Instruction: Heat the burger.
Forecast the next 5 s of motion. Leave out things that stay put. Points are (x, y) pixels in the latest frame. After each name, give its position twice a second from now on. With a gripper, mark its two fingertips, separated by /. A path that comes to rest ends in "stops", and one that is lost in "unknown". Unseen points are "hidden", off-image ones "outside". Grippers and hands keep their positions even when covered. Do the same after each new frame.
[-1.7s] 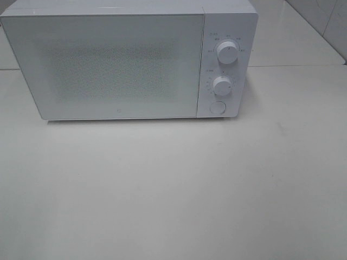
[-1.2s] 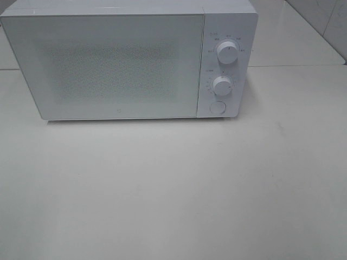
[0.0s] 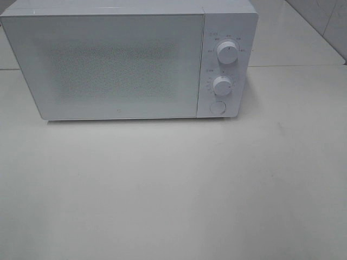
black robot gripper: outside outside outside (317, 63)/(321, 62) (284, 87)/(288, 86) (251, 101)/(255, 99) (224, 104)/(229, 104) (222, 105)/(226, 106) (225, 112)/(227, 117) (222, 118)/(223, 123) (218, 116)/(219, 121)

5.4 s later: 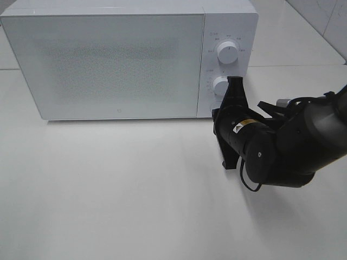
white microwave door: (112, 69) (112, 69) (112, 69) (112, 69) (111, 71) (101, 86) (76, 111) (47, 130) stops
black robot gripper: (215, 110)/(216, 115) (223, 101)/(223, 106) (216, 103)/(216, 108) (217, 104)/(217, 109) (217, 104)/(217, 109) (216, 103)/(216, 108) (217, 103)/(217, 108) (219, 103)/(219, 108) (221, 118)/(222, 122) (221, 137)/(223, 140) (232, 162)/(236, 164)

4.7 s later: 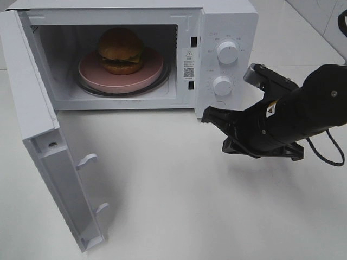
black robot gripper: (223, 146)/(227, 149) (237, 172)/(242, 174) (236, 150)/(240, 154) (223, 124)/(231, 135) (198, 106)/(208, 128) (169, 93)/(177, 119) (151, 85)/(158, 111) (142, 81)/(149, 106) (134, 77)/(139, 101) (128, 78)/(134, 102) (126, 86)/(129, 100)

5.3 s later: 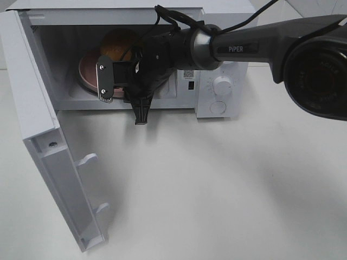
pink plate: (121, 71) (133, 72) (131, 77) (127, 74) (136, 84) (146, 95) (159, 103) (184, 105) (220, 110) (262, 111) (297, 103)
burger: (123, 53) (135, 52) (133, 55) (129, 52) (138, 61) (148, 71) (161, 77) (185, 75) (220, 76) (260, 75) (297, 66)
black robot gripper: (125, 91)/(127, 98) (132, 91)/(134, 97) (137, 95)/(139, 102) (142, 93)/(144, 100) (158, 104)/(160, 111) (174, 115)/(177, 123) (194, 124)/(196, 131) (224, 128)/(227, 136) (261, 138)/(264, 147) (293, 150)/(300, 160) (322, 145)/(327, 159)

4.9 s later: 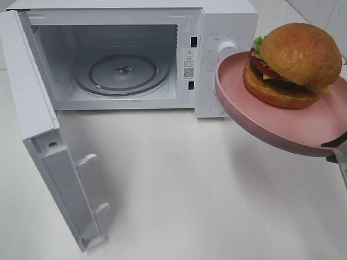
pink plate: (293, 103) (327, 100) (346, 113) (346, 104) hidden hidden hidden hidden hidden hidden (346, 190)
burger: (292, 66) (327, 64) (346, 82) hidden hidden hidden hidden hidden hidden hidden hidden
black robot gripper: (322, 145)/(327, 159) outside outside outside outside (346, 146)/(346, 156) (346, 153)/(346, 163) (346, 165)/(346, 175) (346, 178)/(345, 188) (341, 191)/(335, 203) (336, 203)/(326, 216)

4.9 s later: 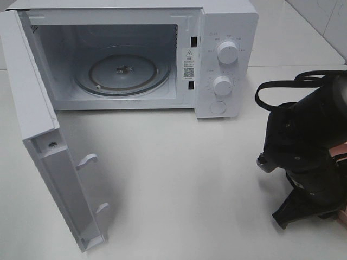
black robot gripper: (336, 202)/(327, 215) (335, 205)/(322, 219) (333, 191)/(313, 207) (323, 190)/(300, 190) outside outside outside outside outside outside outside

